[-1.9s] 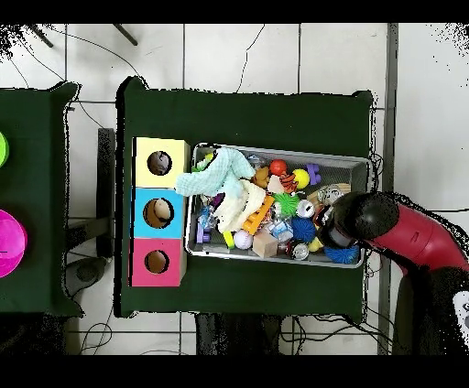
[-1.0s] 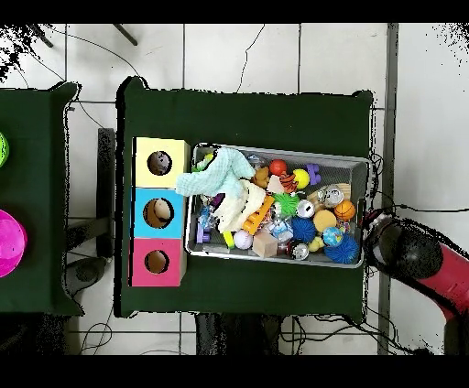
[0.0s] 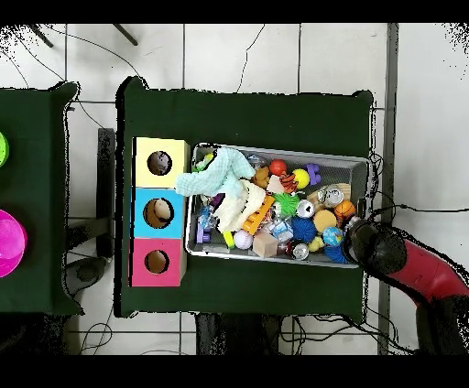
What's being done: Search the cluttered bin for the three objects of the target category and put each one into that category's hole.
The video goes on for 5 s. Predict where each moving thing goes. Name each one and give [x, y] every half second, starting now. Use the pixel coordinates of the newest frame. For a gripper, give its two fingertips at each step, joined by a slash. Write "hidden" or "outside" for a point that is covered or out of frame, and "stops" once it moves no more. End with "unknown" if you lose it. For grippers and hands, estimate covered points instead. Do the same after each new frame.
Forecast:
globe-patterned ball: [333, 236] [333, 236] [333, 236] hidden [322, 237] [321, 238] [320, 239] [317, 244] [320, 241] stops
gripper: [347, 218]/[358, 227] [337, 217]/[348, 225] [328, 217]/[339, 224] [325, 218]/[336, 225] [328, 218]/[339, 226] [338, 225]/[349, 234] [335, 229]/[346, 238] [325, 233]/[336, 242] [332, 236]/[342, 245] [355, 239]/[365, 249] [353, 240]/[363, 250]

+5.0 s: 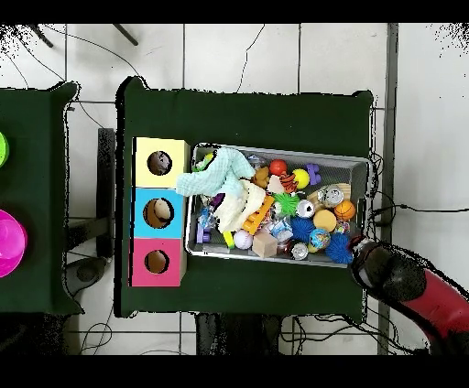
gripper: [353, 240]/[363, 250] [343, 242]/[353, 251] [345, 239]/[355, 249] [353, 235]/[363, 244] [367, 223]/[376, 234] [373, 208]/[382, 219] [369, 190]/[378, 201] [376, 173]/[385, 185] [386, 164]/[395, 177] [376, 159]/[384, 172] [366, 160]/[374, 173]

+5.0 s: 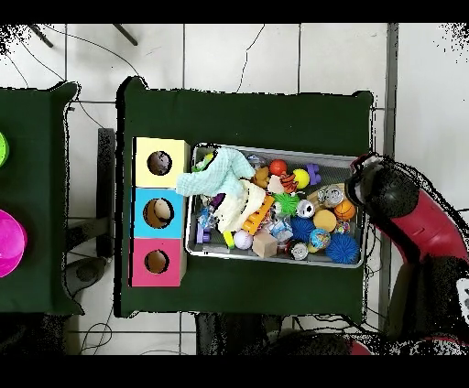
gripper: [366, 160]/[374, 173] [397, 174]/[403, 187] [418, 176]/[424, 190] [425, 175]/[431, 189] [399, 166]/[406, 179] [374, 149]/[382, 163] [362, 136]/[368, 150] [357, 131]/[362, 145] [342, 125]/[346, 140] [324, 115]/[326, 131] [301, 125]/[303, 141]

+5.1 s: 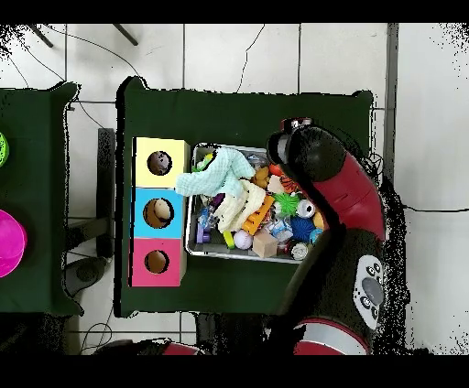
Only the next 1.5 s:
gripper: [291, 130]/[293, 146] [285, 134]/[291, 149] [289, 129]/[298, 142] [304, 122]/[314, 135]

